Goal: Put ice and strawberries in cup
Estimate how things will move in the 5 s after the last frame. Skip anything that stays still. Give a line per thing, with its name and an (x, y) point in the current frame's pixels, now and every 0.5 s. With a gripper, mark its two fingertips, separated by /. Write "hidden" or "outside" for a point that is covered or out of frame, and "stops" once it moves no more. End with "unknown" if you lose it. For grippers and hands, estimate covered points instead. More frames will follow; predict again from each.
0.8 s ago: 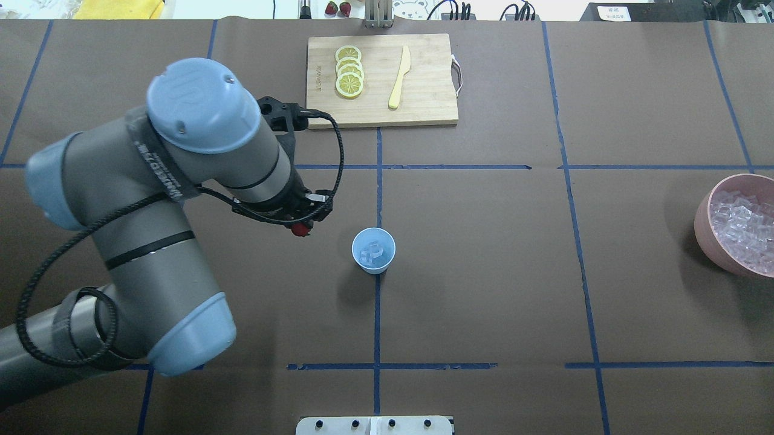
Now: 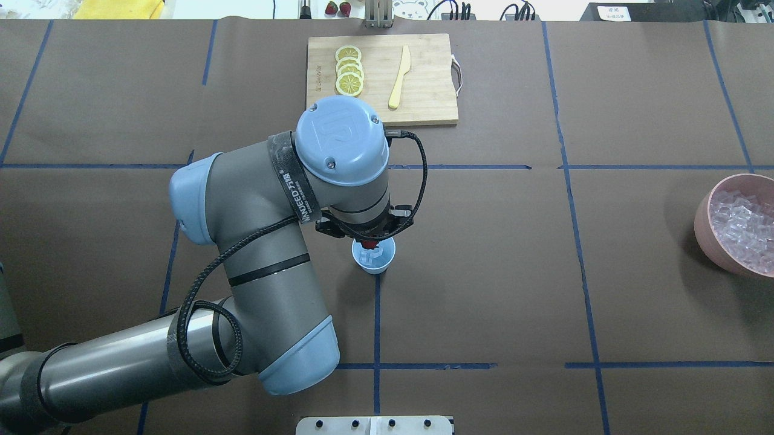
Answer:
red strawberry: (369, 242) (371, 252) (374, 261) stops
robot's left gripper: (361, 235)/(379, 234) (347, 233)/(392, 230) (336, 232)/(390, 230) (240, 213)/(294, 221) (66, 155)/(118, 173) outside outside outside outside stops

